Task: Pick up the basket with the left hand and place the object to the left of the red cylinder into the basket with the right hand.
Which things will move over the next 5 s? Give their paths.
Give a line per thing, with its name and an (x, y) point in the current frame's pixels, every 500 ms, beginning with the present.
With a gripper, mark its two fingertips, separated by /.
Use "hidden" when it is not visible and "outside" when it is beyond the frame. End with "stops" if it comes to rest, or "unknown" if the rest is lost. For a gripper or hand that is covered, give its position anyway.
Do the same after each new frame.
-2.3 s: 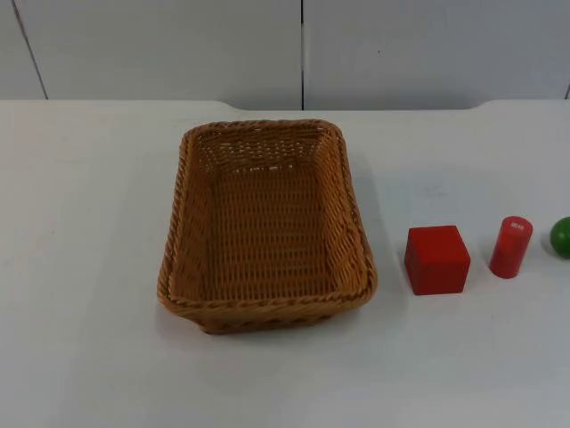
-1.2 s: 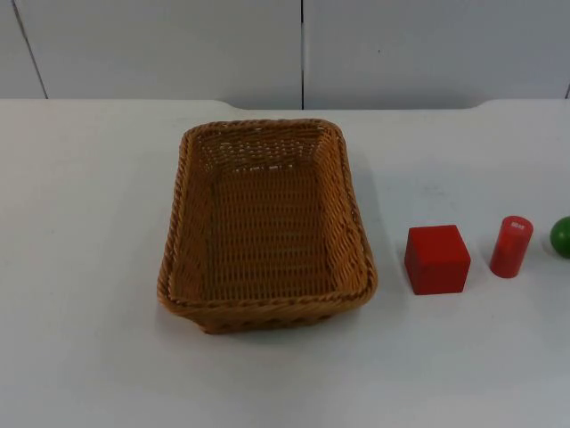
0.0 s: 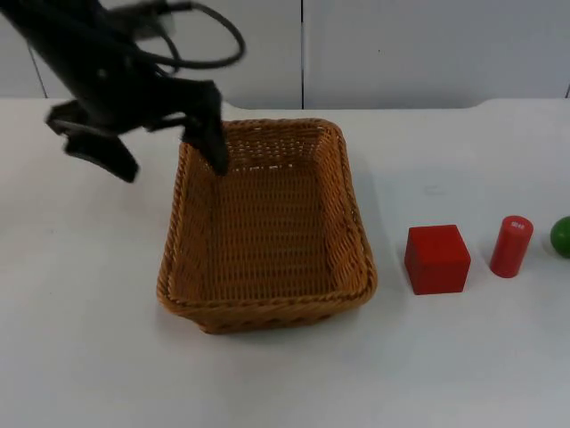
brown wicker basket: (266, 226) (254, 225) (241, 225) (152, 201) (75, 290) (78, 286) (83, 282) stops
red cube: (437, 259) (437, 259) (437, 259) (437, 259) (437, 259) (437, 259) (437, 259) (441, 239) (453, 186) (471, 99) (338, 91)
robot's left gripper: (151, 176)/(222, 169) (183, 239)/(229, 234) (190, 238)/(198, 236) (80, 209)/(89, 206) outside outside outside/(5, 299) stops
robot's right gripper: outside outside outside outside outside outside (430, 205)/(457, 149) (417, 280)/(425, 225) (423, 211)/(432, 179) (450, 80)/(475, 51) (308, 90)/(332, 58)

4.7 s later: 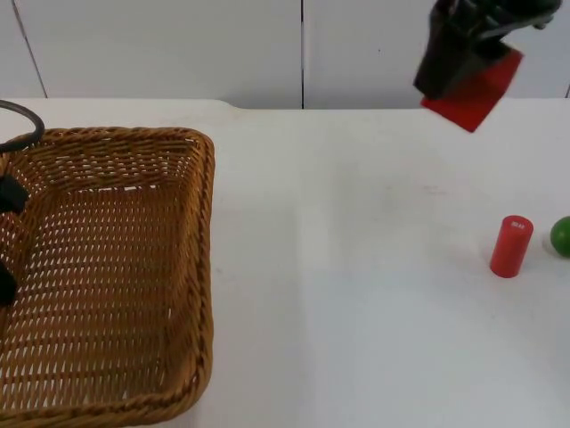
brown wicker basket: (82, 278) (82, 278) (84, 280) (85, 281) (87, 282) (88, 280) (108, 262) (173, 227) (191, 234) stops
red cube: (472, 86) (249, 95) (195, 153) (142, 210) (142, 212) (142, 210) (161, 196) (228, 180) (246, 192) stops
robot's left gripper: outside/(4, 296) outside/(5, 296) outside/(6, 294) outside/(8, 295) outside/(9, 295) outside/(10, 294) (14, 279)/(24, 275) (125, 237)/(132, 234) (122, 246)/(164, 232) (58, 189)/(123, 174) outside/(69, 32)
robot's right gripper: (435, 86)/(462, 60) (190, 103)/(216, 69) (101, 188)/(132, 159) (93, 115)/(148, 74) outside outside outside outside outside outside outside

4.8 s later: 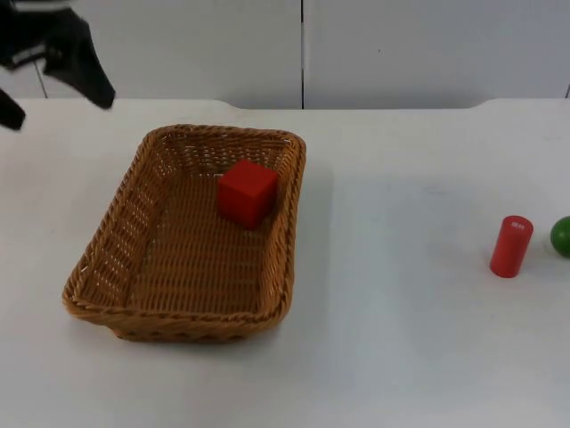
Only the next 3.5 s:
robot's left gripper: (31, 117)/(102, 100) outside outside outside outside outside outside outside

